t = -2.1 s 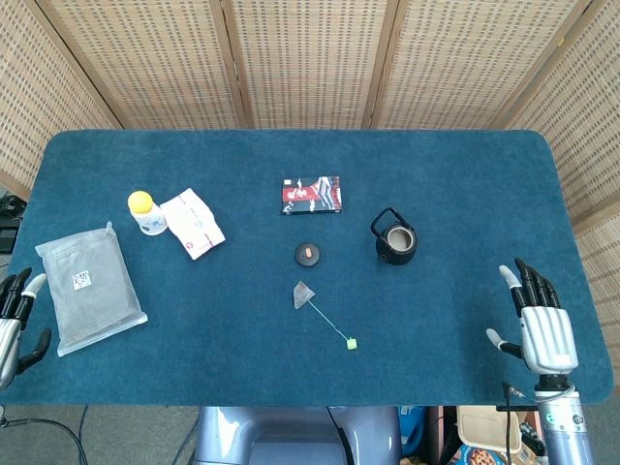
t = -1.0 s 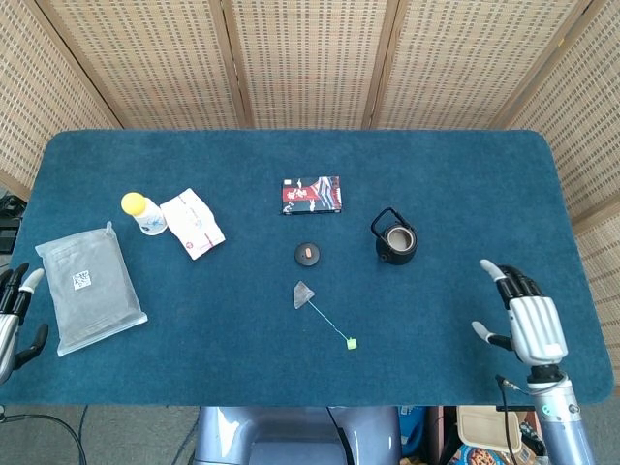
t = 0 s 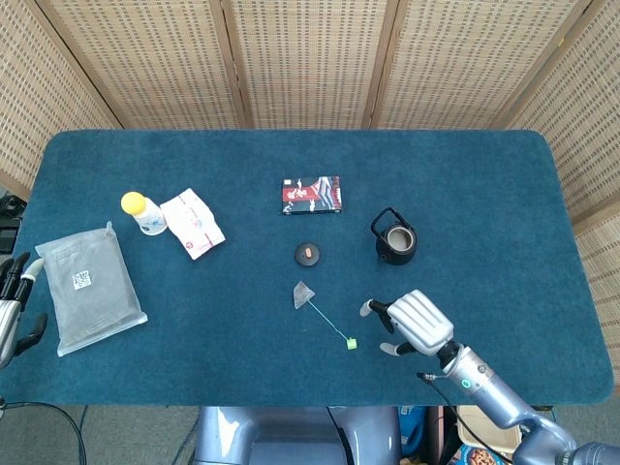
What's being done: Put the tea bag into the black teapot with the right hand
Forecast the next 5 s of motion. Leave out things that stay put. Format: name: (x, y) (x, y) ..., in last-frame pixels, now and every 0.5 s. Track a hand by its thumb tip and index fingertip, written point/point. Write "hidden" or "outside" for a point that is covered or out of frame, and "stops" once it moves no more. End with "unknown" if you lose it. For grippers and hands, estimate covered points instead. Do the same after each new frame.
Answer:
right robot hand: (382, 346)/(362, 313) (365, 350)/(352, 328) (358, 349)/(350, 336) (354, 347)/(350, 338) (354, 348)/(350, 339) (354, 350)/(350, 340) (353, 349)/(350, 340) (352, 348)/(351, 341) (352, 347)/(351, 341) (356, 339)/(355, 333) (366, 308)/(365, 303)

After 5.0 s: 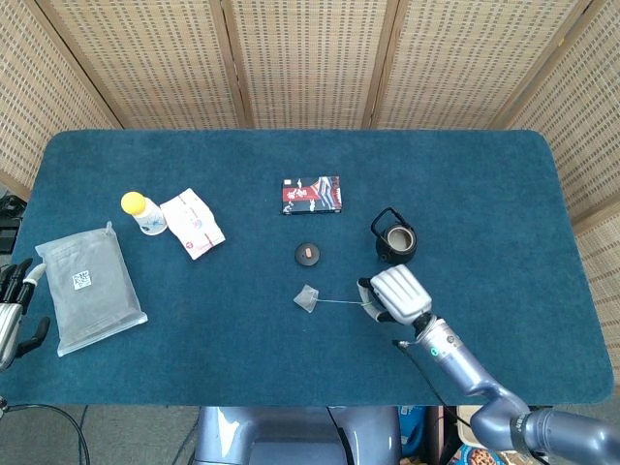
pyramid tea bag with green tag: (308, 298) (367, 295) (387, 266) (413, 253) (415, 243) (408, 240) stops
left robot hand: (46, 318)/(45, 264) (51, 318)/(49, 265) (49, 319)/(47, 266) (48, 320)/(46, 266) (48, 320)/(46, 267) (46, 322)/(45, 268) (48, 323)/(46, 269) (50, 324)/(49, 270) (37, 316)/(36, 262) (33, 313)/(30, 259) (38, 314)/(36, 260)
right robot hand: (366, 306)/(365, 301) (386, 270)/(387, 265) (408, 244)/(410, 239) (424, 225)/(427, 220) (427, 218)/(430, 214) (427, 216)/(430, 211) (424, 232)/(427, 227) (403, 264)/(404, 259) (391, 278)/(381, 259) (401, 272)/(387, 245) (403, 259)/(399, 240)

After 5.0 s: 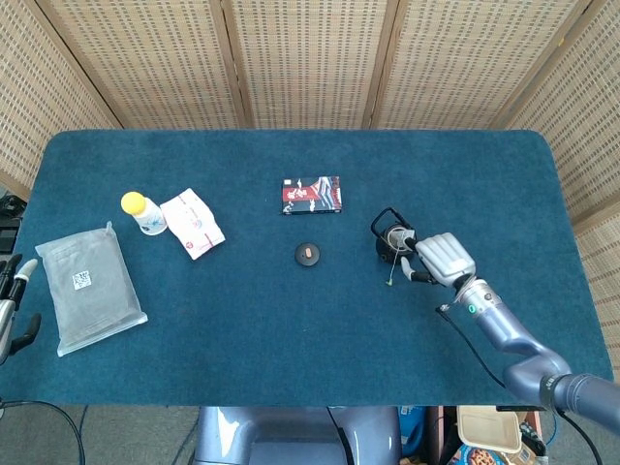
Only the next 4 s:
left robot hand: (38, 314)/(36, 260) (39, 315)/(38, 262) (36, 318)/(34, 263) (34, 320)/(31, 266) (34, 321)/(30, 267) (34, 321)/(32, 267) (36, 321)/(33, 267) (39, 323)/(36, 269) (44, 330)/(40, 276)
right robot hand: (403, 259)/(399, 240) (413, 254)/(408, 238) (405, 253)/(402, 238) (398, 253)/(396, 238) (399, 252)/(396, 238) (401, 252)/(398, 237) (402, 251)/(400, 235) (425, 243)/(423, 225) (451, 261)/(453, 233)

